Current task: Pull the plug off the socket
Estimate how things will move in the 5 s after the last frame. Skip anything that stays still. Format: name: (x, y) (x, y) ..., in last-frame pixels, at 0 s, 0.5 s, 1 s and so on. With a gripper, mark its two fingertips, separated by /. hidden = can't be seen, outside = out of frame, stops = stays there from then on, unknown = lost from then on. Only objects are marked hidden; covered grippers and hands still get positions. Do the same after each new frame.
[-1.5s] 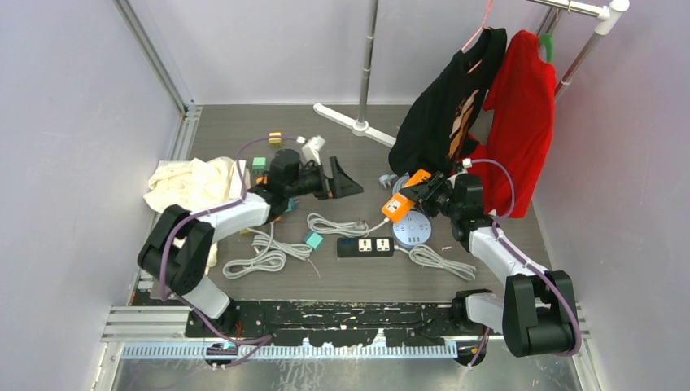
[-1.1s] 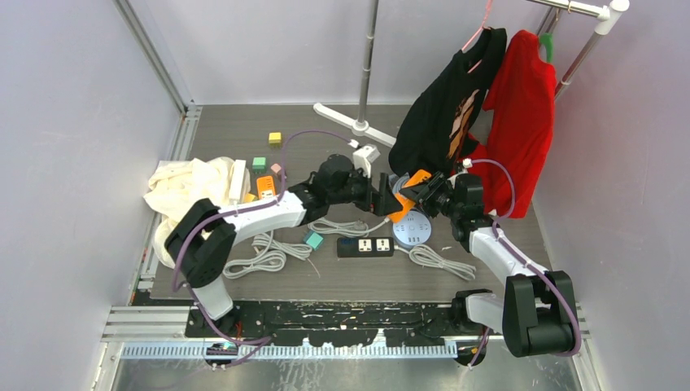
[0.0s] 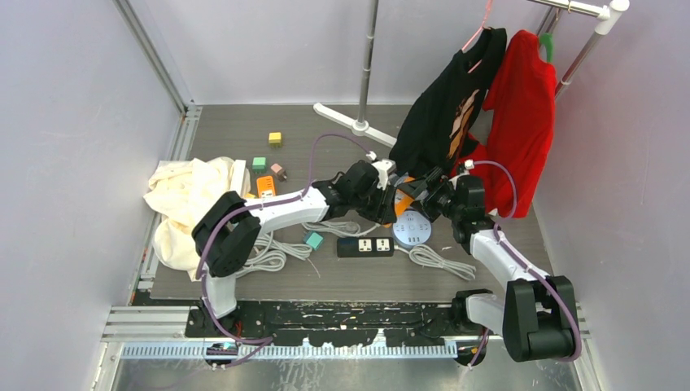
orange power strip: (398, 201) (361, 183) (328, 166) (312, 166) (306, 171) stops
bundled grey power cord: (335, 228) (317, 224) (306, 220) stops
robot's left gripper: (382, 212)/(395, 218) (341, 196)/(355, 198) (315, 180)/(329, 177) (306, 178)/(319, 174) (294, 180)/(317, 172) (284, 166)/(308, 158) (269, 151)/(294, 142) (269, 137)/(293, 130) (242, 105)/(268, 102) (233, 107)/(261, 106) (222, 114)/(250, 115)
robot's right gripper: (400, 186)/(411, 202) (402, 184)/(414, 201) (404, 183)/(416, 200) (405, 183)/(417, 200) (406, 183)/(418, 200) (407, 182)/(420, 197) (408, 192)/(428, 200) (431, 172)/(464, 166) (472, 120)/(515, 122) (488, 106)/(534, 112) (491, 107)/(537, 112)

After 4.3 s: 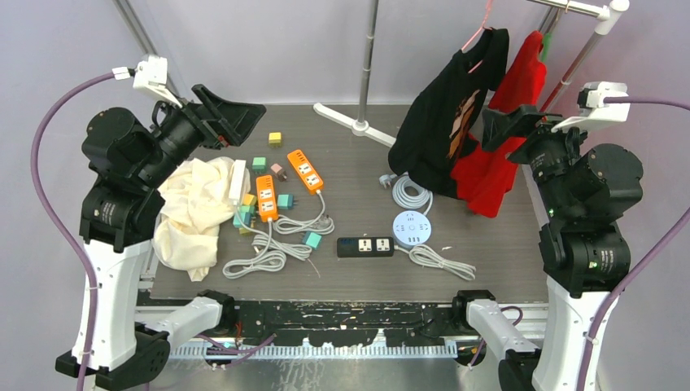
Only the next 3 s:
robot's left gripper: (235, 106)/(263, 104) (225, 112)/(253, 113) (220, 118)/(248, 120) (220, 129)/(248, 131) (215, 135)/(243, 137) stops
robot's right gripper: (487, 107)/(533, 112) (489, 106)/(535, 111) (497, 112)/(545, 117) (505, 120)/(554, 127) stops

